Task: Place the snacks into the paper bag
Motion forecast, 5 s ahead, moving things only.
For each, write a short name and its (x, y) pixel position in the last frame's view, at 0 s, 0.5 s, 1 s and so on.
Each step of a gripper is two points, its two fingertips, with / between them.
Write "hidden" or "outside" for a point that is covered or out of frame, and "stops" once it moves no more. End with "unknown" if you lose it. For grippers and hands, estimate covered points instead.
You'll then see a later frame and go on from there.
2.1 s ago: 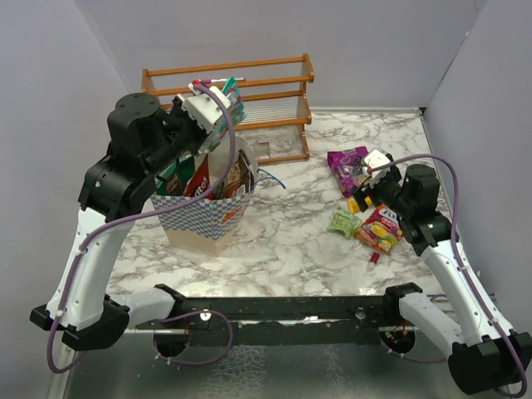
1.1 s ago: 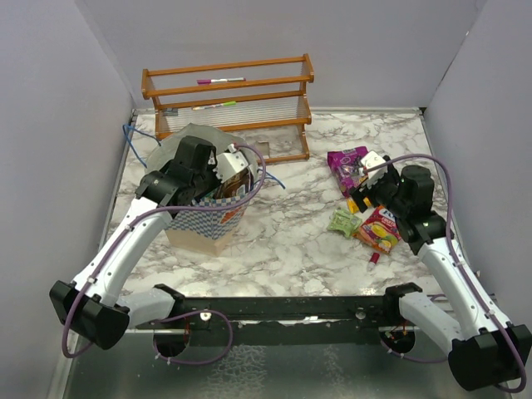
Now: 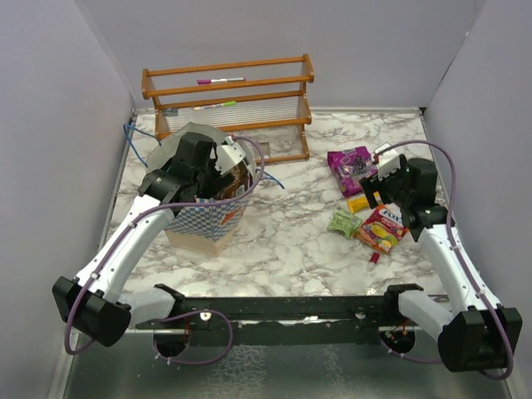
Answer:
orange Fox's fruit candy bag: (382, 229) (382, 229) (382, 229) (382, 229) (388, 220) (396, 206) (380, 192) (356, 182) (340, 178) (319, 176) (317, 186)
robot's left gripper: (189, 160)/(208, 183) (183, 129)/(209, 154) (193, 126)/(220, 151) (197, 130)/(223, 156) (198, 130)/(224, 156) (198, 128)/(224, 154) (203, 119)/(231, 145) (228, 116)/(254, 144) (260, 117)/(278, 144) (282, 123)/(295, 150) (308, 145)/(317, 170)
robot's right gripper: (365, 189)/(390, 175) (392, 197)/(416, 190) (402, 223)/(422, 221) (393, 224)/(401, 224) (399, 215)/(400, 215) (409, 197)/(410, 196) (388, 181)/(388, 181) (370, 175)/(370, 173) (354, 175)/(354, 174) (334, 172)/(335, 171) (332, 182)/(332, 180)

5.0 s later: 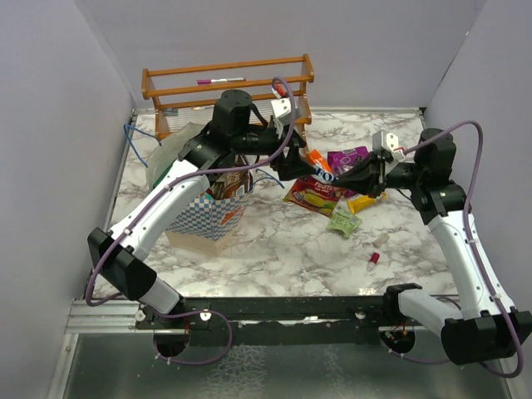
orange Fox's fruit candy bag: (317, 186) (316, 187) (315, 180) (272, 153) (228, 134) (208, 167) (197, 187) (194, 193) (191, 190) stops
robot's left gripper: (307, 145)/(316, 169) (318, 165)/(320, 172) (319, 164)/(319, 165) (286, 107)/(287, 108) (224, 115)/(225, 116) (196, 151)/(197, 152) (196, 172)/(200, 176) (189, 161)/(207, 179) (184, 141)/(209, 163) (188, 142)/(213, 164) (193, 138)/(218, 162)
robot's right gripper: (332, 181)/(332, 180) (332, 184)/(332, 182) (333, 191)/(339, 165) (341, 183)/(357, 153) (340, 187)/(357, 162) (341, 186)/(359, 161) (343, 184)/(362, 161) (351, 177)/(373, 160) (370, 185)/(392, 176) (373, 198)/(388, 195) (373, 198)/(375, 197)

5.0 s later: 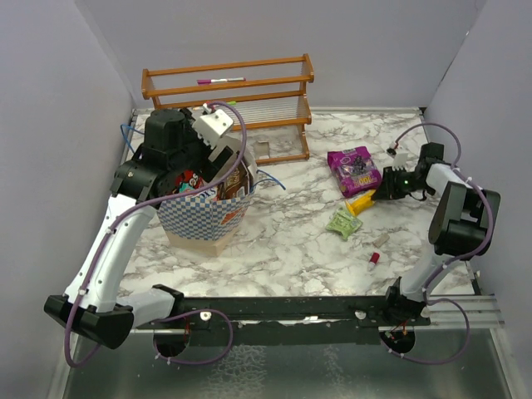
orange Fox's fruit candy bag: (191, 185) (194, 188) (198, 190) hidden hidden (199, 194) stops
yellow snack bar: (362, 202) (351, 189) (339, 175) (334, 173) (334, 174) (324, 157) hidden hidden hidden (216, 191) (213, 187)
robot's left gripper: (194, 135)/(220, 160) (225, 116)/(249, 144) (280, 129)/(295, 156) (320, 154)/(330, 173) (330, 174)/(332, 177) (318, 162)/(320, 167) (257, 126)/(261, 131) (191, 161)/(195, 165) (186, 171)/(188, 175) (179, 157)/(191, 177) (174, 138)/(197, 164)
robot's right gripper: (373, 198)/(375, 197) (374, 173)/(377, 171) (352, 157)/(354, 153) (346, 168)/(347, 164) (346, 170)/(348, 163) (346, 178)/(357, 153) (346, 183)/(361, 161) (347, 185)/(362, 162) (346, 186)/(362, 164) (346, 189)/(361, 167) (346, 190)/(361, 170)

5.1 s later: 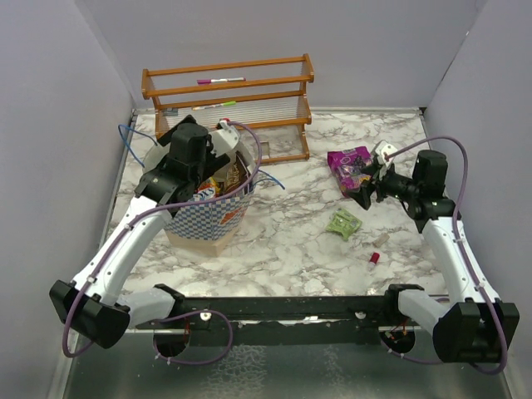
small green snack packet: (344, 224) (344, 224) (343, 224) (343, 223) (342, 219) (336, 194) (323, 187) (321, 192) (321, 192) (314, 183) (280, 144)
robot's left gripper: (174, 134)/(198, 160) (184, 123)/(213, 147) (190, 124)/(218, 149) (200, 130)/(227, 156) (213, 120)/(240, 149) (255, 121)/(275, 150) (301, 141)/(311, 166) (323, 166)/(328, 182) (329, 182)/(329, 183) (324, 176)/(324, 176) (292, 134)/(293, 134)
robot's right gripper: (346, 191)/(361, 170) (349, 208)/(361, 194) (344, 223)/(354, 212) (345, 221)/(349, 216) (348, 215)/(348, 214) (344, 186)/(345, 184) (332, 179)/(333, 177) (332, 182)/(333, 180) (331, 185)/(331, 184) (334, 202)/(338, 175) (338, 198)/(350, 170)

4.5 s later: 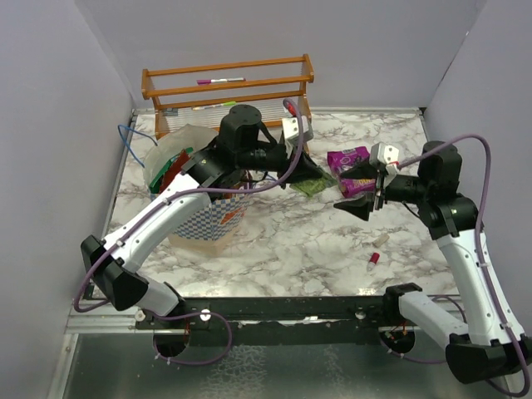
small green snack packet: (313, 182) (277, 141) hidden hidden hidden hidden hidden hidden hidden (209, 180) (209, 180)
robot's left gripper: (323, 173)/(323, 174) (288, 132)/(288, 132) (229, 125)/(230, 126) (206, 149)/(207, 150) (201, 157)/(203, 158) (192, 155)/(199, 163) (189, 149)/(209, 167) (190, 142)/(213, 161) (193, 137)/(217, 156) (194, 132)/(217, 151) (195, 119)/(220, 141)
robot's right gripper: (334, 203)/(340, 175) (338, 197)/(351, 169) (337, 200)/(351, 176) (338, 197)/(353, 173) (338, 197)/(354, 173) (339, 194)/(356, 172) (343, 191)/(362, 171) (347, 191)/(368, 176) (355, 174)/(376, 165) (362, 167)/(379, 164) (360, 172)/(370, 170)

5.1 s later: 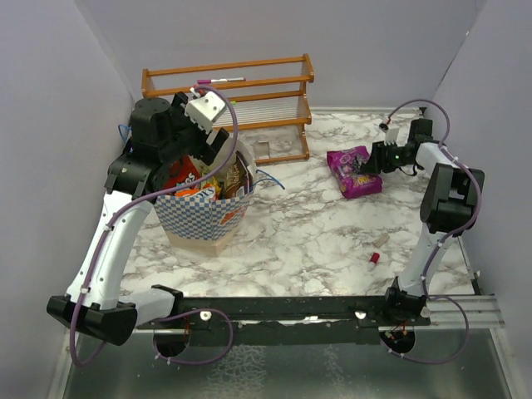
purple snack bag: (354, 172) (354, 173) (356, 170) (353, 169) (353, 176) (356, 181) (351, 181) (335, 168) (306, 133) (249, 120) (208, 162)
robot's left gripper: (198, 117)/(223, 139) (224, 108)/(245, 128) (261, 115)/(277, 136) (304, 137)/(316, 156) (318, 141)/(328, 162) (339, 157)/(342, 168) (341, 168)/(341, 169) (329, 158)/(330, 158) (301, 116)/(301, 117) (206, 98)/(207, 99) (191, 145)/(191, 146)
robot's right gripper: (360, 172)/(368, 170) (361, 170)/(362, 169) (364, 166)/(365, 165) (365, 165)/(366, 164) (366, 170)/(367, 169) (366, 170)/(367, 168) (365, 173)/(365, 172) (365, 177)/(375, 161) (362, 186)/(379, 166) (356, 197)/(372, 180) (357, 198)/(375, 182)

